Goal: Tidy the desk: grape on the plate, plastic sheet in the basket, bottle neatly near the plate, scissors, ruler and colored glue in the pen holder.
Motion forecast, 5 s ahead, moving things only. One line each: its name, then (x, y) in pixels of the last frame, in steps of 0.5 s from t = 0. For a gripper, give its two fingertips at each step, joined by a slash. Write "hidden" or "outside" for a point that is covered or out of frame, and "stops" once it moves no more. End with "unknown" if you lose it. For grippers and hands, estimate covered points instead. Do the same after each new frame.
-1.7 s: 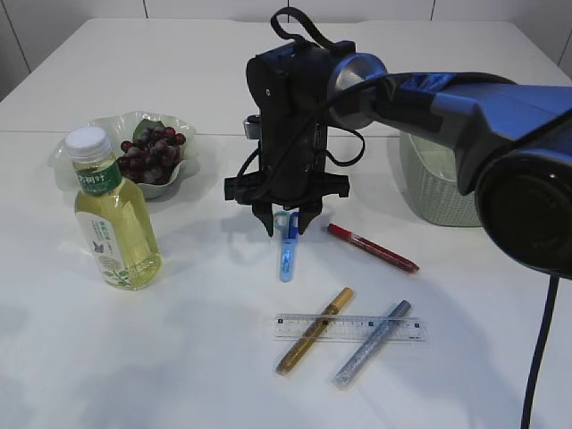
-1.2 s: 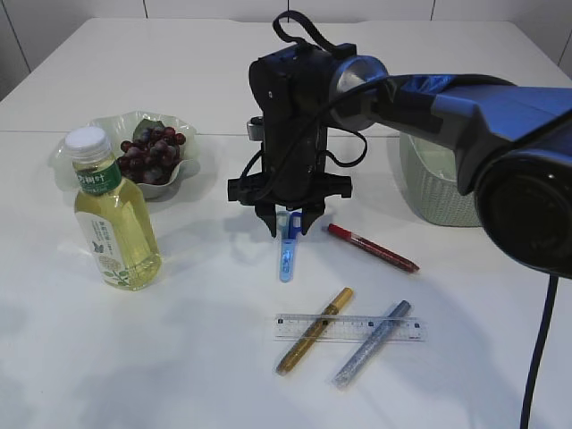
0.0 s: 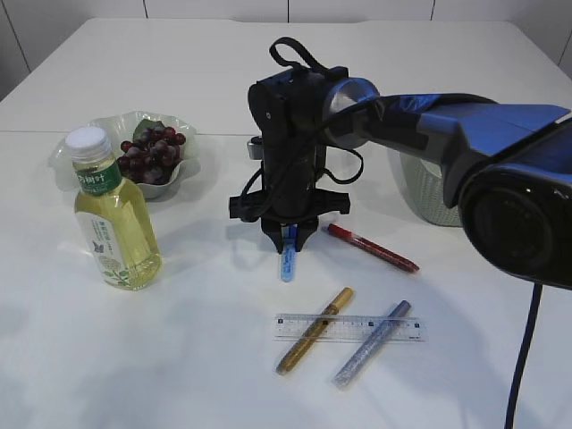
blue scissors: (288, 243) (287, 241) (285, 229) (306, 167) (336, 95) (318, 49) (298, 48) (292, 66) (298, 108) (304, 139) (304, 139)
robot's right gripper: (281, 246)/(298, 245) (283, 246)/(295, 245) (279, 234)/(291, 233) (293, 166)/(306, 165) (344, 105)/(355, 108) (311, 36)/(320, 38) (293, 48)/(301, 47) (288, 75)/(296, 72) (286, 79)/(298, 76) (305, 62)/(318, 60) (373, 31)/(392, 32)

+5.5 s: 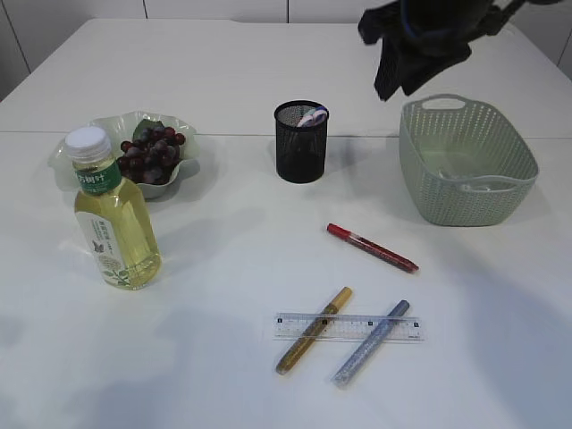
robot's right gripper: (379, 90)/(401, 87) (341, 280)/(356, 262) (341, 296)/(348, 273) (338, 336)/(345, 293) (340, 352)/(346, 309) (336, 350)/(341, 307) (337, 353)/(342, 310) (334, 352)/(339, 310) (335, 343)/(339, 318) (335, 334)/(338, 313) (334, 297)/(338, 274)

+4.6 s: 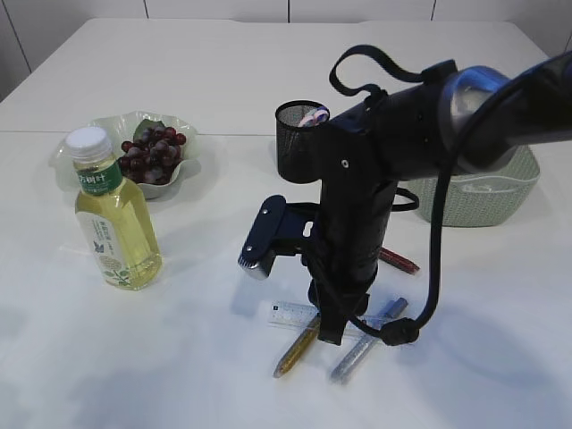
clear plastic ruler: (342, 324) (354, 331) (350, 329) (350, 329) (351, 329) (352, 332) (355, 282) (362, 182) (363, 69) (343, 44) (321, 21)
robot's right gripper: (334, 324)/(336, 304) (335, 307)/(341, 276) (341, 351)/(349, 310) (337, 352)/(348, 312) (342, 358)/(352, 319) (343, 349)/(349, 325) (335, 313)/(342, 289) (347, 211)/(363, 202) (349, 35)/(363, 37) (326, 4)/(338, 3) (306, 27)/(318, 23)

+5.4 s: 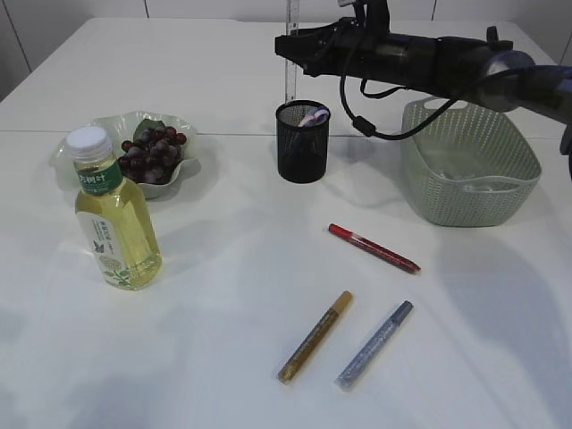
clear plastic ruler: (292, 38) (296, 74) (300, 99) (305, 124) (307, 131) stops
red glitter glue pen: (373, 248) (373, 248) (373, 248) (373, 248) (373, 248) (373, 248) (373, 248) (373, 248) (373, 248) (366, 245) (352, 237)
robot's right gripper: (279, 45)/(290, 39) (282, 70)/(294, 63) (283, 61)/(301, 53) (338, 13)/(366, 5) (355, 116)/(381, 102) (365, 188)/(387, 169) (358, 230)/(378, 211) (354, 246)/(374, 228) (352, 254)/(372, 236) (356, 253)/(366, 244) (349, 249)/(355, 245)

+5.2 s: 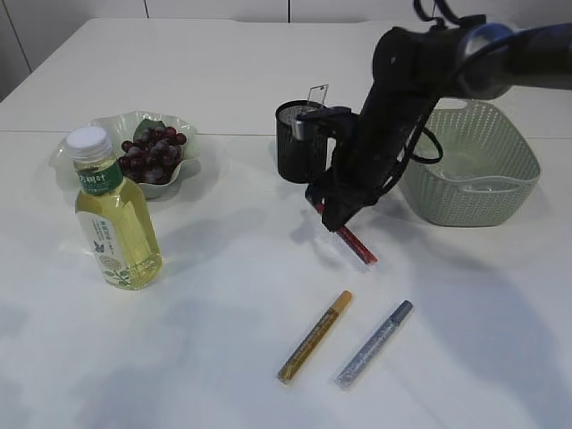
red glitter glue pen: (345, 233) (330, 151) (314, 69) (299, 45) (293, 120) (292, 143) stops
robot's right gripper: (330, 223)/(336, 221) (304, 83)/(308, 86) (309, 18)/(314, 18) (292, 39)/(297, 38) (286, 47)/(298, 43) (296, 69)/(309, 68) (376, 107)/(398, 110) (410, 256)/(438, 255) (391, 320)/(424, 332) (389, 327)/(417, 345) (372, 315)/(397, 334)

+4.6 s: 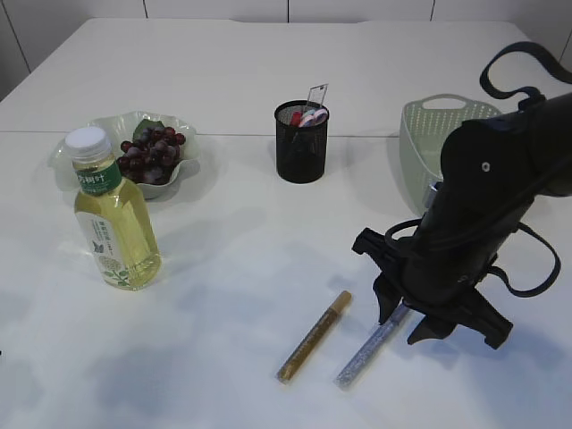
silver glitter glue pen: (374, 344) (374, 344) (376, 345) (377, 345) (360, 293) (320, 142) (303, 43) (301, 37) (299, 64) (299, 121) (308, 135)
robot's right gripper: (385, 322)/(412, 341) (372, 318)/(397, 337) (376, 337)/(401, 355) (382, 341)/(394, 349) (359, 297)/(367, 301) (324, 97)/(330, 101) (294, 36)/(299, 39) (296, 25)/(301, 25) (293, 48)/(299, 46) (278, 47)/(292, 43) outside

